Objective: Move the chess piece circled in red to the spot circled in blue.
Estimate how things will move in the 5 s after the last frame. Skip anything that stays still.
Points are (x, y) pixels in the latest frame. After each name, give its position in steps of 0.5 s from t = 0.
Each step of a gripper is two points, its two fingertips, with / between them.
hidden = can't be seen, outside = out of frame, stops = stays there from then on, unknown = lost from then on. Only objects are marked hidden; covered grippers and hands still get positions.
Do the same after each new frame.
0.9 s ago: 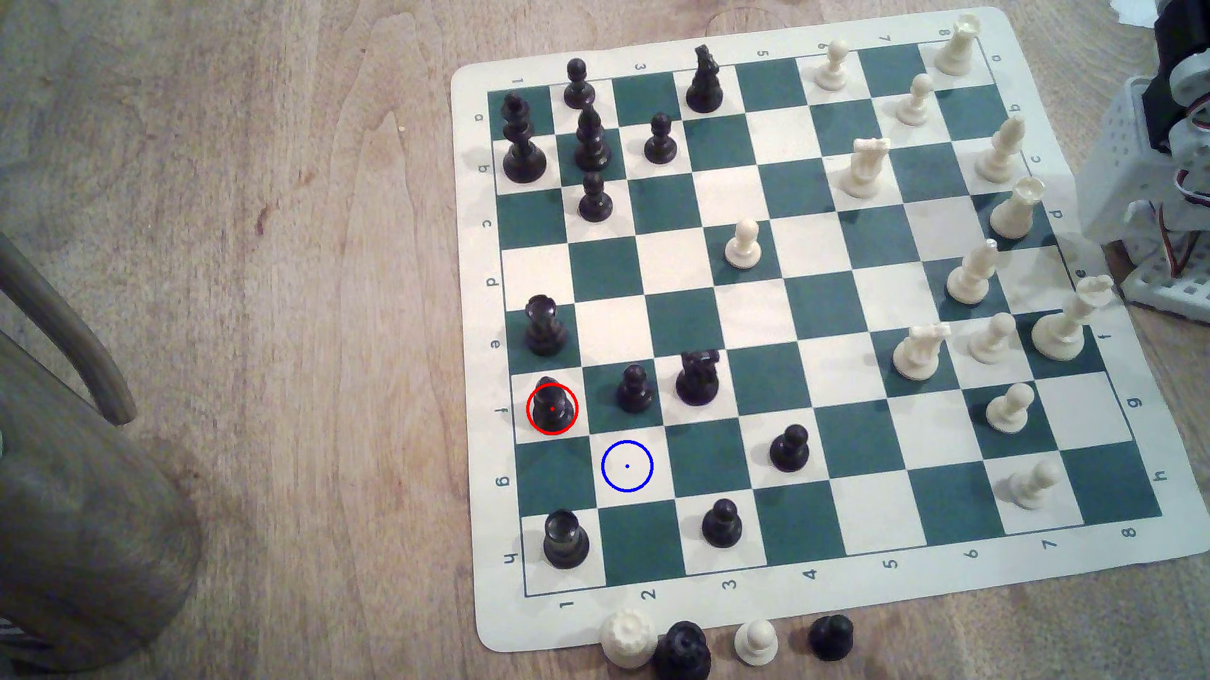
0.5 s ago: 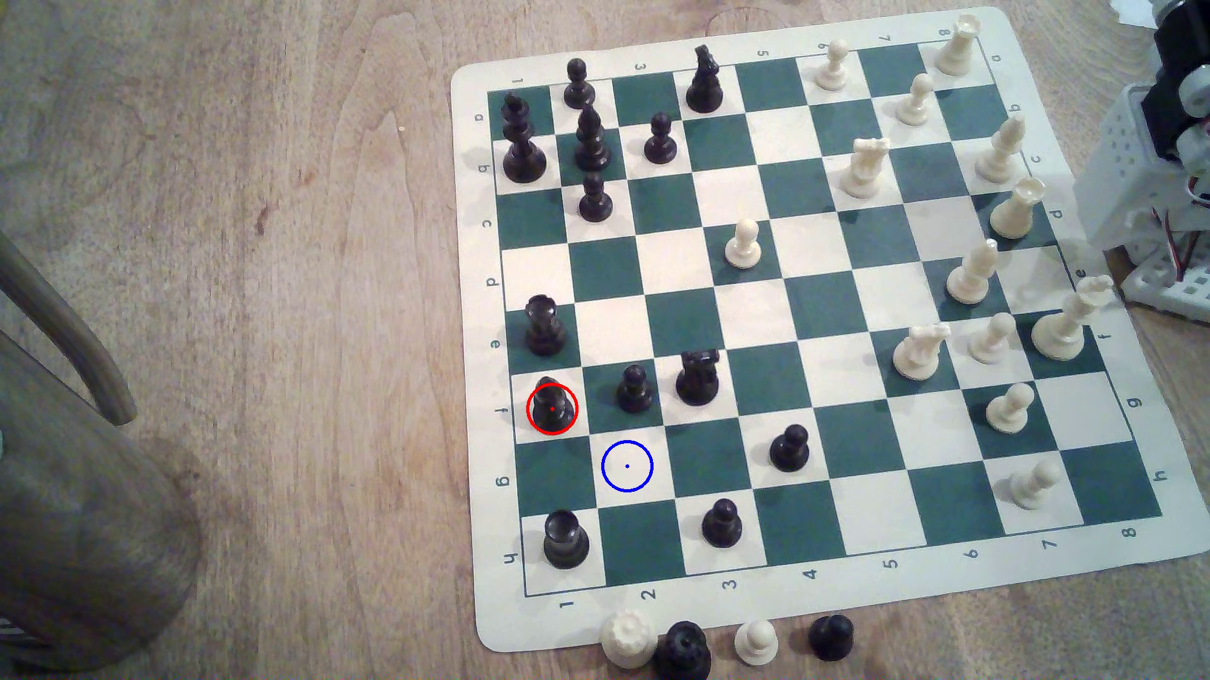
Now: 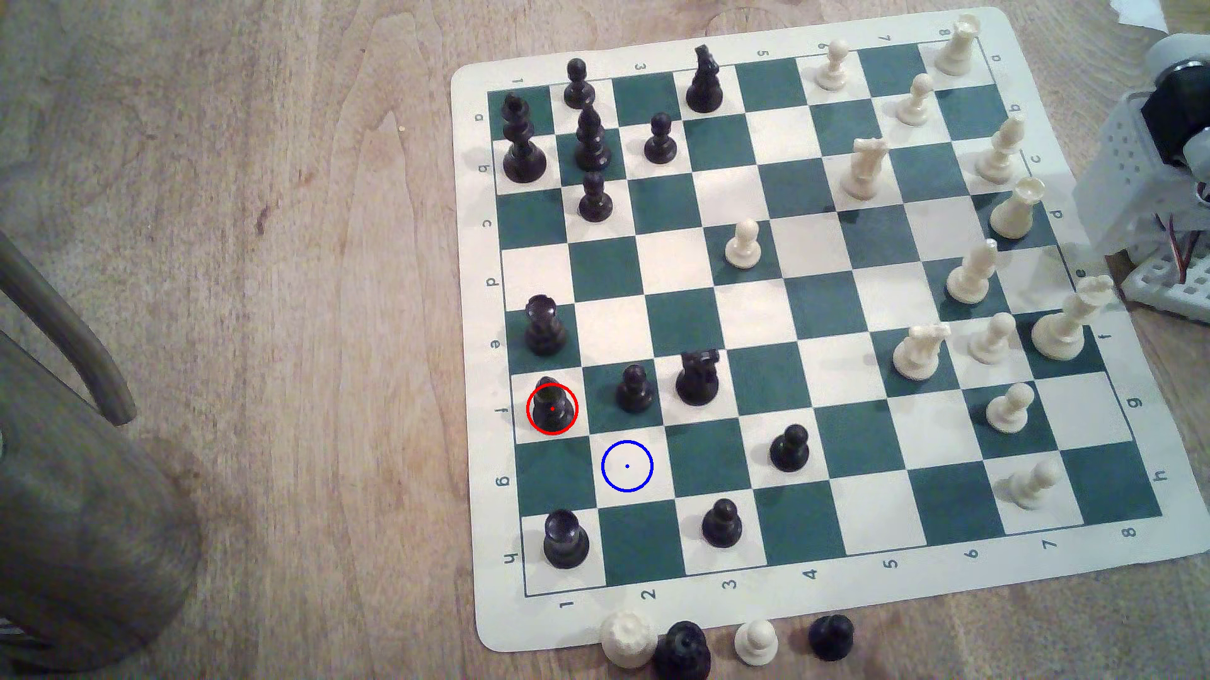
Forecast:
gripper: outside outside outside (719, 148)/(719, 148) (602, 255)/(602, 254) (551, 335)/(551, 333) (520, 384)/(516, 347) (510, 376)/(508, 342) (521, 410)/(517, 375) (537, 423)/(533, 388) (537, 426)/(534, 396)

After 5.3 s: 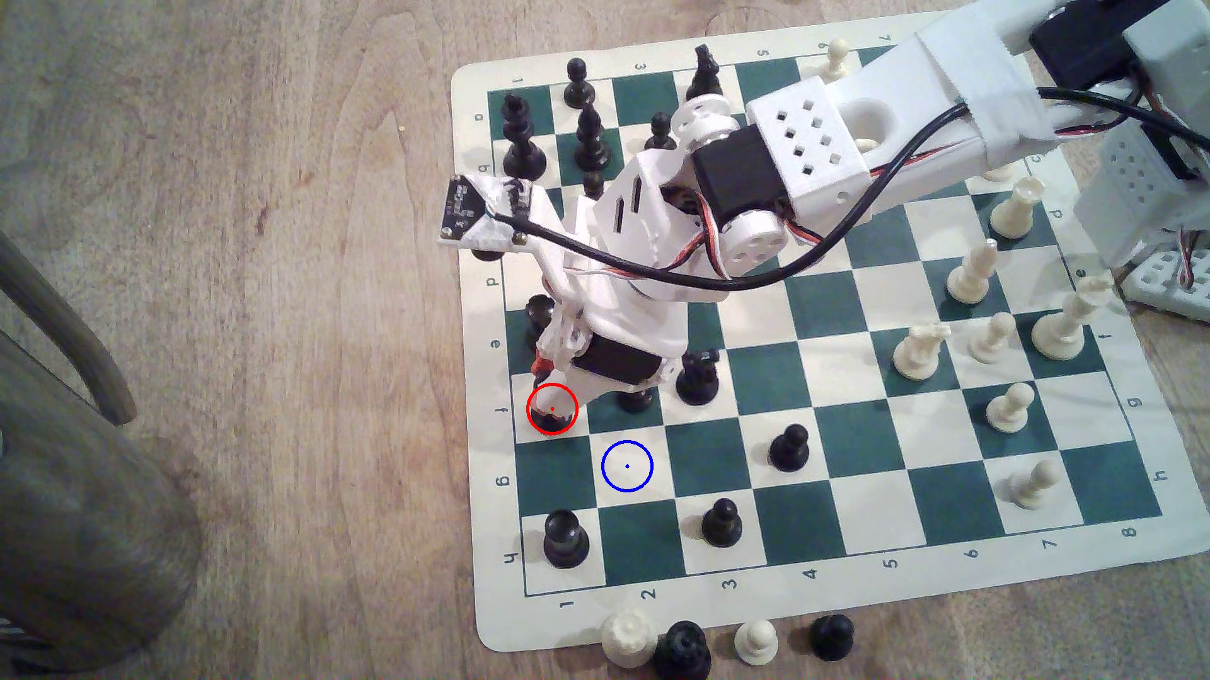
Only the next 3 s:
black chess bishop: (552, 402) (583, 419) (614, 435) (645, 451) (640, 463) (630, 463) (630, 463)
gripper: (530, 425)/(529, 412) (528, 415)/(527, 401) (592, 410)/(588, 396) (633, 471)/(628, 457) (621, 485)/(617, 471) (617, 486)/(611, 462) (636, 466)/(624, 423)

